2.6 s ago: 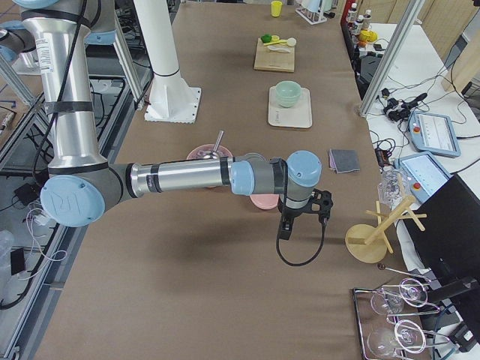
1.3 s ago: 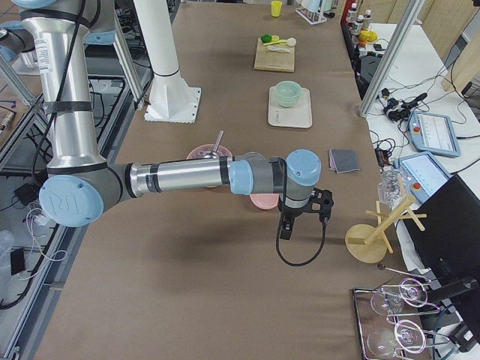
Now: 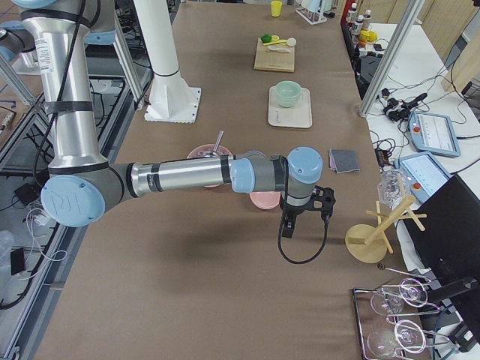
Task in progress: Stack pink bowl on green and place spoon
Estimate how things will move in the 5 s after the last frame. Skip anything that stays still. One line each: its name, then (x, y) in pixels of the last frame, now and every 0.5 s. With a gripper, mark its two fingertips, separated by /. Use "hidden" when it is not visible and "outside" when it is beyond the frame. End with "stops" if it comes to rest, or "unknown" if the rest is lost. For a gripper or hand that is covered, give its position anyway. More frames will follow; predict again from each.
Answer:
small pink bowl: (266, 196) (266, 196) (266, 196) (266, 196) (266, 196) (266, 196) (266, 196) (267, 197) (268, 197) (272, 193) (288, 169)
robot's right gripper: (290, 207)/(286, 233) (290, 207)/(287, 232) (290, 206)/(287, 232) (293, 202)/(290, 228) (296, 189)/(294, 214) (297, 182)/(295, 204) (282, 189)/(280, 210) (274, 192)/(272, 212) (268, 203)/(266, 213) (268, 205)/(268, 206) (285, 181)/(285, 182)

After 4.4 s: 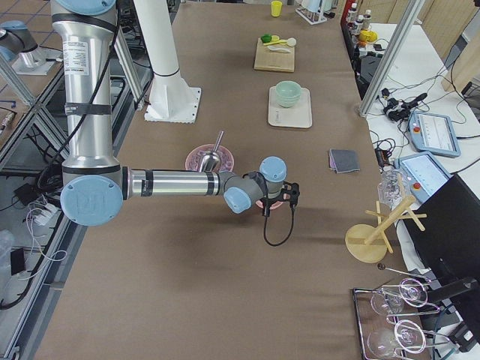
small pink bowl: (269, 197) (285, 174) (301, 151) (314, 129) (311, 118) (308, 111) (306, 109) (304, 108) (303, 106) (303, 103) (302, 97)
white spoon: (279, 49) (279, 49) (279, 49) (279, 49) (279, 49) (279, 49) (279, 49) (279, 49) (279, 49) (280, 48) (283, 38)
robot's left gripper: outside outside (296, 9)/(295, 14) (293, 25)/(292, 30) (290, 34)/(289, 41) (285, 43)/(285, 50) (284, 47)/(283, 53) (282, 48)/(282, 53) (282, 49)/(282, 53) (282, 50)/(282, 51) (286, 37)/(286, 38)
robot's right gripper: (267, 207)/(267, 208) (281, 187)/(281, 188) (298, 162)/(297, 163) (307, 140)/(306, 141) (305, 126)/(305, 127) (303, 119)/(303, 120) (301, 117)/(301, 118) (300, 115)/(299, 116) (299, 115)/(299, 115) (300, 112)/(300, 112) (299, 105)/(299, 106)

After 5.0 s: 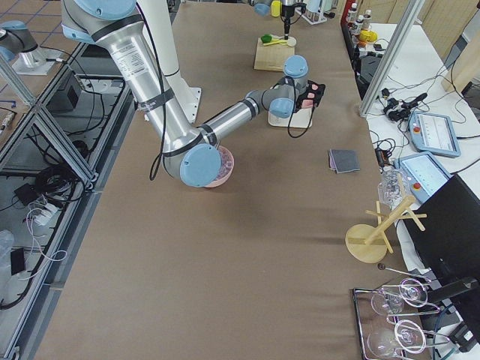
small pink bowl: (302, 98) (301, 86) (300, 78) (297, 80) (295, 81) (291, 85) stops
white spoon: (283, 38) (283, 34) (283, 31) (283, 31) (283, 31) (283, 31) (288, 31) (293, 47) (296, 61) hidden hidden
robot's left gripper: (286, 37)/(286, 38) (287, 33)/(287, 34) (287, 33)/(287, 34) (287, 33)/(287, 34) (287, 33)/(287, 34) (287, 33)/(287, 34) (289, 34)/(289, 34) (298, 43)/(299, 44) (304, 66)/(304, 67) (306, 74)/(306, 75) (304, 78)/(304, 79)
robot's right gripper: (299, 106)/(299, 107) (296, 94)/(296, 94) (294, 87)/(293, 88) (289, 88)/(289, 89) (287, 91)/(286, 92) (286, 92)/(284, 94) (286, 91)/(279, 103) (297, 95)/(290, 111) (303, 106)/(297, 123) stops

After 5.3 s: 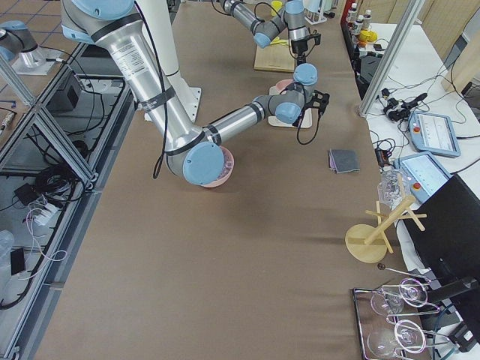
robot's left gripper: (304, 77)/(304, 80) (307, 68)/(306, 72) (309, 32)/(309, 35) (304, 10)/(301, 16) (299, 2)/(296, 8) (292, 1)/(290, 8) outside/(287, 7) outside/(282, 3) outside/(279, 0) stops
robot's right gripper: (303, 108)/(297, 125) (303, 107)/(297, 124) (304, 115)/(298, 132) (307, 147)/(305, 166) (305, 195)/(308, 217) (293, 211)/(295, 235) (281, 218)/(281, 243) (275, 220)/(273, 246) (271, 217)/(268, 242) stops

